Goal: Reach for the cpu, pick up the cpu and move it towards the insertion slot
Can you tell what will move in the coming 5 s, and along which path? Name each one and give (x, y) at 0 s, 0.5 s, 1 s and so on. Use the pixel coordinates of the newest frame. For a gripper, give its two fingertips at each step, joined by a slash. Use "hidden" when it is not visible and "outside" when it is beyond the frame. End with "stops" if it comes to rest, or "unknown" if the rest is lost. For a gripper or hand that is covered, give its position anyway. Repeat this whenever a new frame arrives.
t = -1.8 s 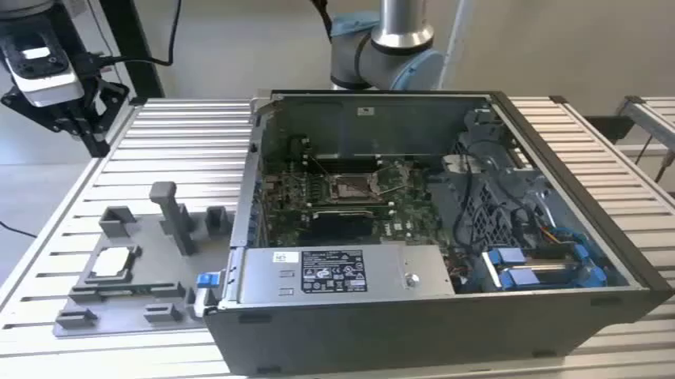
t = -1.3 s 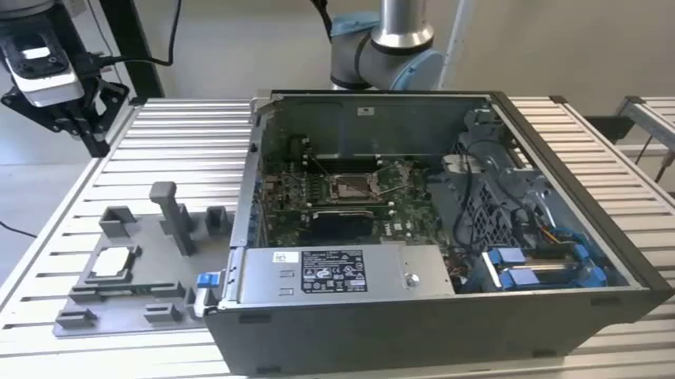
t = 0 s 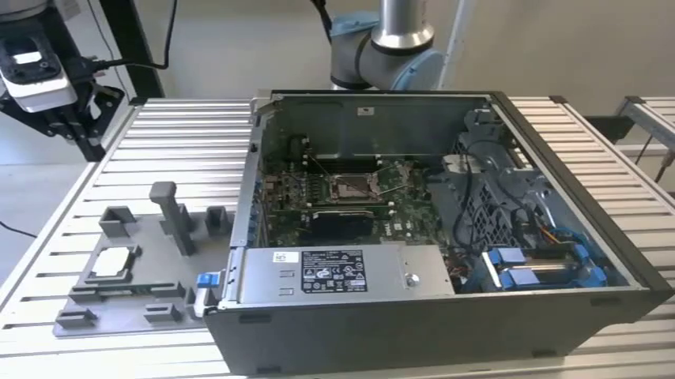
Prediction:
black robot gripper: (92, 160)/(99, 158) (83, 168)/(90, 165) (75, 173)/(83, 171) (72, 175)/(80, 173) (70, 175)/(81, 173) (64, 175)/(87, 173) (53, 174)/(94, 172) (44, 173)/(100, 171) (44, 174)/(101, 171) (46, 178)/(103, 175) (49, 182)/(104, 180)

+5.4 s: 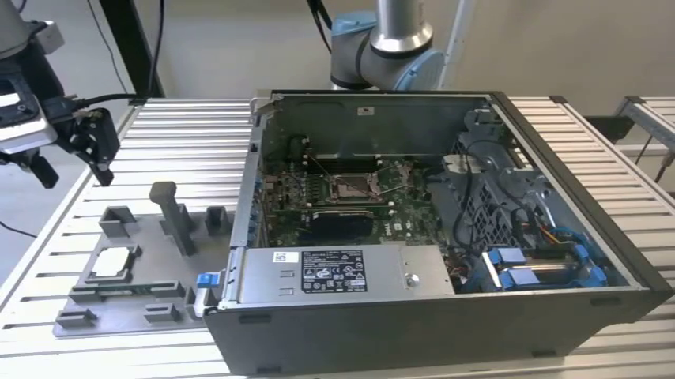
black robot gripper: (51, 186)/(105, 184) (54, 192)/(108, 189) (57, 196)/(110, 194) (60, 200)/(112, 198) (63, 204)/(114, 202) (64, 208)/(116, 205) (66, 211)/(117, 209) (68, 215)/(119, 212) (70, 218)/(120, 215) (71, 221)/(121, 218) (73, 225)/(123, 222)

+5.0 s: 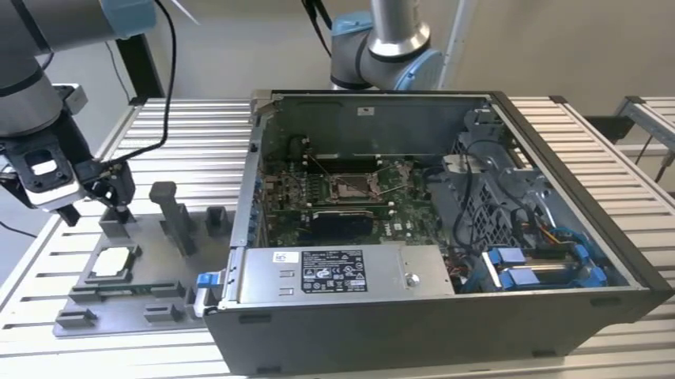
black robot gripper: (73, 225)/(123, 222) (74, 231)/(124, 228) (76, 237)/(125, 234) (77, 242)/(127, 240) (78, 246)/(128, 244) (80, 250)/(129, 247) (81, 254)/(130, 251) (83, 256)/(130, 253) (84, 258)/(131, 255) stops

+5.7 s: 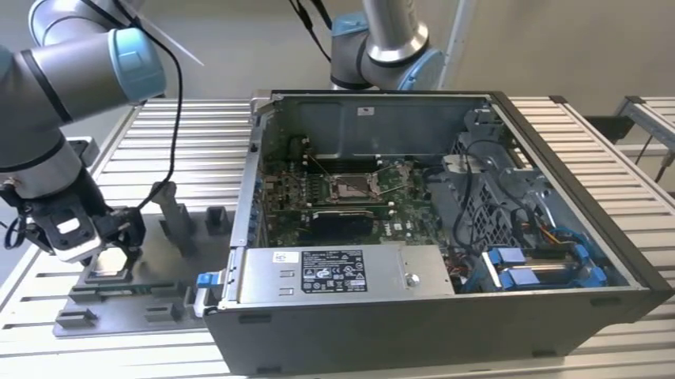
silver square CPU: (112, 261) (112, 261) (112, 261) (112, 261) (110, 261) (110, 261) (108, 259) (103, 254) (96, 245) (88, 235) (80, 224)
black robot gripper: (86, 263)/(133, 260) (87, 265)/(134, 261) (88, 265)/(134, 262) (88, 265)/(134, 262) (92, 266)/(130, 264) (93, 266)/(129, 264) (91, 264)/(127, 262) (86, 259)/(123, 256) (79, 250)/(118, 247) (72, 240)/(111, 237) (63, 230)/(104, 226)

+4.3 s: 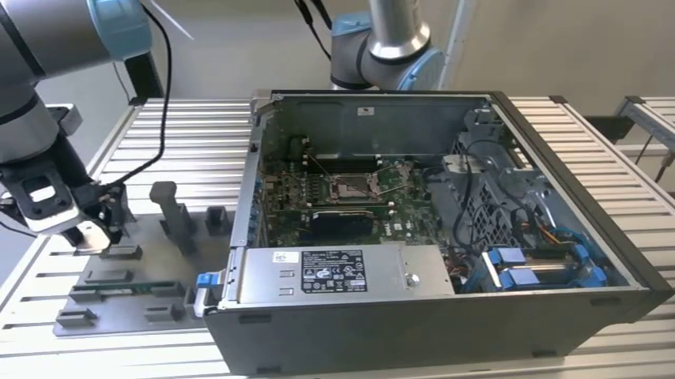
silver square CPU: (92, 239) (83, 228) (75, 218) (66, 208) (56, 195) (46, 182) (36, 168) (28, 159) (25, 157) (45, 156) (65, 155)
black robot gripper: (75, 244)/(114, 241) (67, 234)/(107, 231) (58, 223)/(100, 220) (50, 213)/(93, 210) (38, 199)/(84, 196) (27, 186)/(75, 183) (16, 172)/(66, 169) (8, 163)/(60, 160) (5, 160)/(58, 158) (26, 159)/(76, 157) (46, 159)/(94, 156)

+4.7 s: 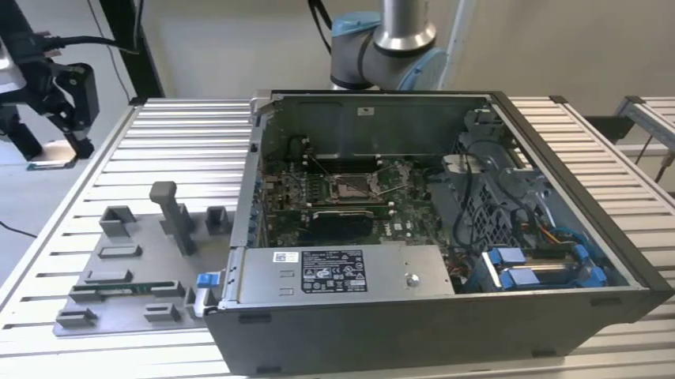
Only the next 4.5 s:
silver square CPU: (53, 156) (73, 155) (88, 155) (96, 154) (105, 154) (114, 154) (122, 154) (133, 153) (144, 153) (151, 153)
black robot gripper: (34, 159)/(83, 157) (54, 158)/(102, 156) (69, 158)/(116, 156) (78, 158)/(124, 155) (87, 157)/(132, 155) (96, 157)/(141, 155) (104, 157)/(149, 155) (115, 157)/(159, 155) (126, 157)/(170, 155) (132, 157)/(176, 155)

